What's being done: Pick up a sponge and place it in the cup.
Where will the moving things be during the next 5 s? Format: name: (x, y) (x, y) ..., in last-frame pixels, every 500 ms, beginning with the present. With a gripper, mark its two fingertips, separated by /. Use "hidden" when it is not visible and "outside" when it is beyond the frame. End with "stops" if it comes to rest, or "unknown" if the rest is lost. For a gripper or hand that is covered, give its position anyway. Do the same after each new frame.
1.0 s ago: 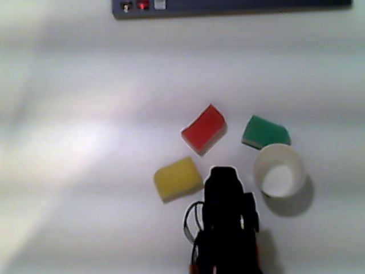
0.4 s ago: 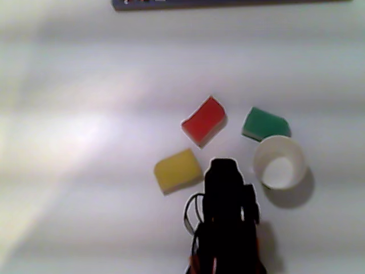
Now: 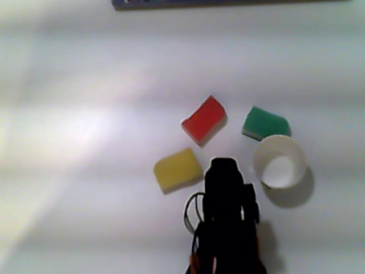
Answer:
red sponge: (204, 120) (204, 120) (204, 119) (204, 119) (204, 119) hidden hidden hidden hidden (203, 115) (224, 104)
black gripper: (221, 182)/(226, 182) (221, 181)/(227, 181) (222, 177)/(228, 177) (217, 161)/(222, 160) (200, 126)/(205, 124) (194, 112)/(209, 122) (194, 111)/(213, 125) (194, 110)/(217, 128) (194, 110)/(211, 126) (195, 108)/(211, 123) (216, 97)/(231, 113)

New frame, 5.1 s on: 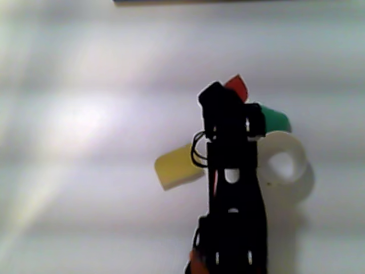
red sponge: (229, 102) (274, 125) (270, 145) (277, 155) stops
black gripper: (221, 95)/(236, 110) (265, 116)/(278, 135) (262, 136)/(276, 154) (263, 138)/(284, 165) (259, 128)/(283, 163) (227, 105)/(246, 134) (200, 102)/(207, 107) (222, 130)/(227, 132) (226, 152)/(231, 153) (226, 171)/(232, 172) (225, 173)/(231, 174)

